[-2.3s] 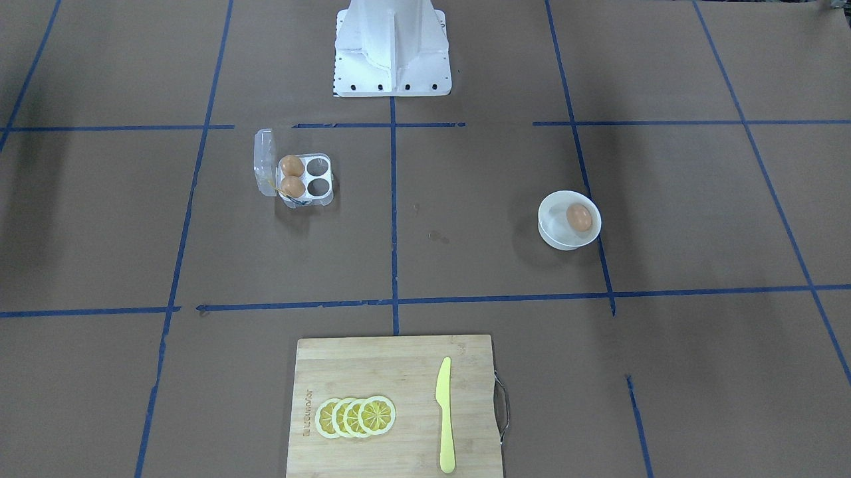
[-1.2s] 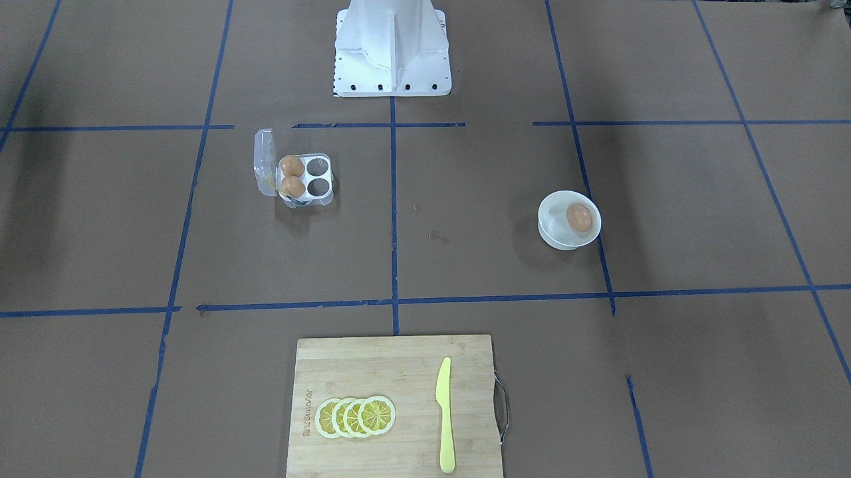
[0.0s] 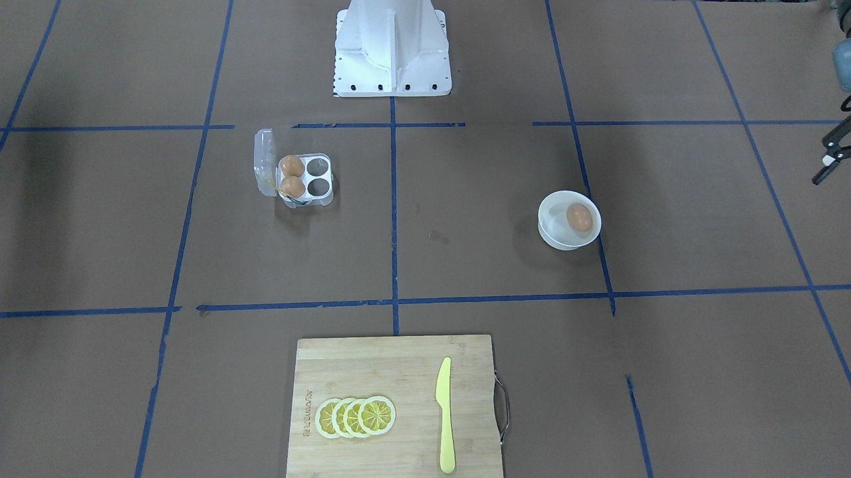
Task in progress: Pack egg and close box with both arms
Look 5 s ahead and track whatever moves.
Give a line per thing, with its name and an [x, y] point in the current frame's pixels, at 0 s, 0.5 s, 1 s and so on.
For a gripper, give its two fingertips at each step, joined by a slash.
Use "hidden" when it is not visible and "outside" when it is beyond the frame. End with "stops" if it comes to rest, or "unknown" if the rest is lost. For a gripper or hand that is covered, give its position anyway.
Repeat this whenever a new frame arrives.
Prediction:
robot's left gripper: outside/[813, 185] [720, 217]/[676, 179] [643, 210]/[600, 186] [600, 207]/[561, 201] [596, 207]/[560, 209] [591, 211]/[555, 213] [586, 214]/[550, 216] [588, 214]/[552, 216] [590, 216]/[553, 218] [587, 219]/[551, 221] [584, 222]/[549, 224]

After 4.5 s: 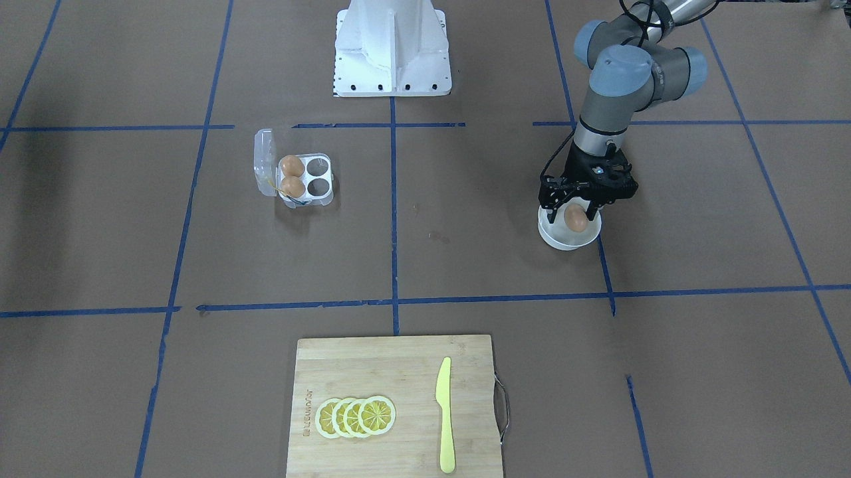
brown egg: [574, 218] [571, 217] [568, 216] [568, 215] [549, 213] [531, 211] [463, 190] [384, 165] [346, 153] [328, 154] [312, 158]
robot's left gripper: [588, 219]/[552, 221] [584, 222]/[549, 224] [577, 225]/[556, 226] [575, 224]/[555, 225] [577, 225]/[555, 223] [548, 229]/[526, 220] [478, 214]/[458, 196] [387, 180]/[371, 160] [343, 165]/[331, 145] [328, 169]/[317, 152] [311, 170]/[301, 154]

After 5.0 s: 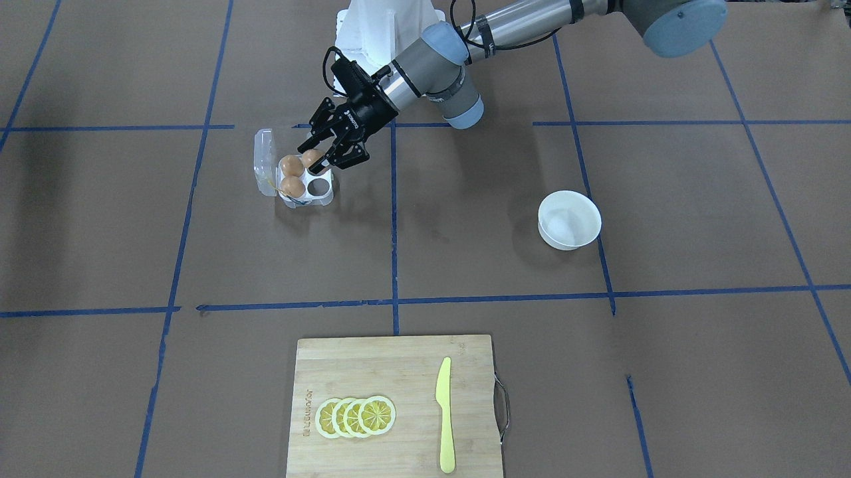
robot's left gripper: [310, 170]/[300, 154] [305, 167]/[296, 150] [305, 166]/[296, 149] [304, 165]/[294, 148] [307, 167]/[294, 143] [299, 161]/[285, 135] [321, 155]/[292, 116] [425, 198]/[386, 164] [613, 251]/[562, 219] [836, 260]/[768, 238] outside

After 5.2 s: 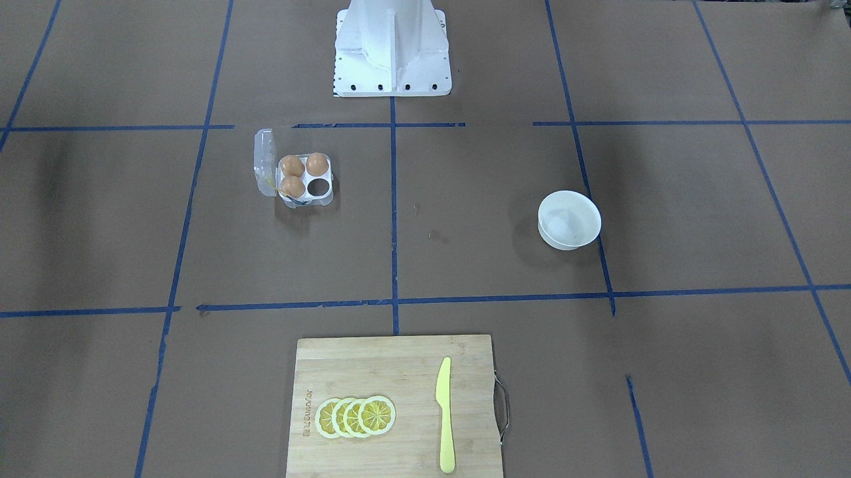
robot's right gripper: outside [98, 178]/[43, 186] [195, 167]/[146, 171] [262, 159]/[217, 164] [284, 159]/[238, 162] [230, 176]/[178, 179] [62, 204]/outside outside outside outside outside

